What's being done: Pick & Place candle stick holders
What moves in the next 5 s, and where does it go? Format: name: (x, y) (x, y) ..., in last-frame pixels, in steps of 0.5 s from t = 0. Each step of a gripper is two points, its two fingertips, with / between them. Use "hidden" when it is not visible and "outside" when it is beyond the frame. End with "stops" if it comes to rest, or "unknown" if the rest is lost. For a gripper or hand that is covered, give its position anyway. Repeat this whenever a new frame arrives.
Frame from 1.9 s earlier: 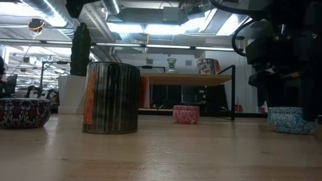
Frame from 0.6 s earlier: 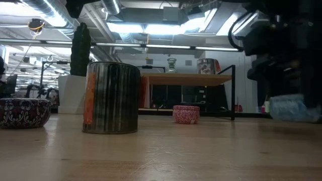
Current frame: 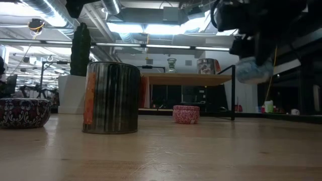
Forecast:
blue and white patterned candle tin: (254, 70) (240, 58) (227, 47) (214, 47) (200, 47) (192, 51) (189, 54) (187, 62) (185, 68) stops
robot's right gripper: (259, 66)/(245, 77) (244, 56)/(237, 68) (227, 43)/(224, 55) (208, 35)/(209, 45) (196, 40)/(200, 49) (185, 49)/(193, 56) (183, 51)/(191, 57) (181, 62)/(189, 67) (179, 68)/(187, 73) (178, 68)/(187, 73) (176, 67)/(185, 73)

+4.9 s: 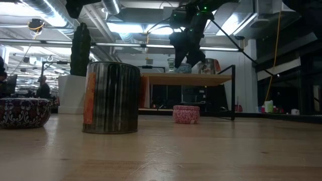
blue and white patterned candle tin: (183, 69) (183, 69) (183, 69) (183, 69) (183, 69) (183, 69) (183, 69) (180, 69) (174, 69) (169, 69) (168, 69)
robot's right gripper: (176, 68)/(186, 73) (174, 65)/(183, 71) (189, 56)/(196, 60) (196, 58)/(200, 60) (198, 59)/(199, 60) (196, 59)/(196, 59) (197, 59)/(197, 60) (196, 70)/(196, 70) (185, 69)/(185, 69) (173, 63)/(173, 63) (169, 49)/(169, 49)

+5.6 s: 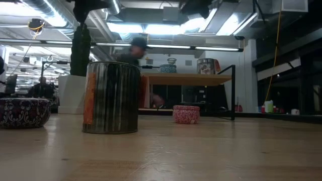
robot's left gripper: (110, 6)/outside (121, 8)/outside (125, 11)/(125, 1) (127, 6)/outside (142, 10)/outside (149, 20)/(153, 7) (155, 39)/(160, 30) (157, 53)/(163, 47) (160, 57)/(167, 52) (161, 58)/(169, 54) (165, 51)/(172, 45)
robot's right gripper: (181, 13)/(181, 13) outside outside outside outside outside outside outside (223, 3)/(223, 3) stops

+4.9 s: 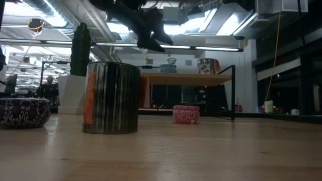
blue and white patterned candle tin: (168, 69) (168, 69) (168, 69) (168, 69) (168, 69) (168, 69) (168, 69) (166, 69) (159, 69) (151, 69) (141, 70)
robot's left gripper: (165, 51)/(172, 45) (164, 58)/(171, 53) (166, 73)/(173, 70) (168, 73)/(176, 70) (168, 71)/(176, 68) (168, 69)/(176, 66) (168, 69)/(175, 66) (169, 69)/(175, 67) (165, 70)/(171, 68) (150, 72)/(157, 71) (140, 74)/(148, 74)

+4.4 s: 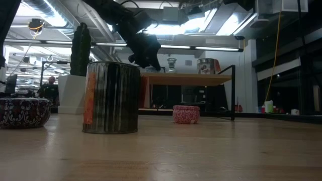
blue and white patterned candle tin: (152, 69) (143, 70) (138, 70) hidden hidden hidden hidden hidden hidden hidden hidden
robot's left gripper: (152, 71)/(159, 70) (140, 74)/(149, 74) (138, 74)/(147, 75) (138, 73)/(146, 73) (138, 72)/(147, 72) (136, 73)/(145, 73) (136, 74)/(144, 74) stops

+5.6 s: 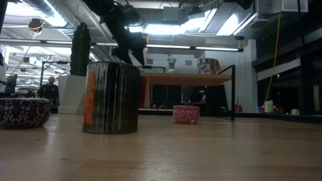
robot's left gripper: (133, 66)/(143, 65) (141, 50)/(146, 44) (143, 47)/(140, 36) (137, 49)/(133, 38) (129, 64)/(120, 55) (130, 70)/(113, 64) (127, 86)/(109, 81) (126, 92)/(109, 90) (125, 92)/(109, 90) (123, 92)/(111, 90) (122, 91)/(113, 91)

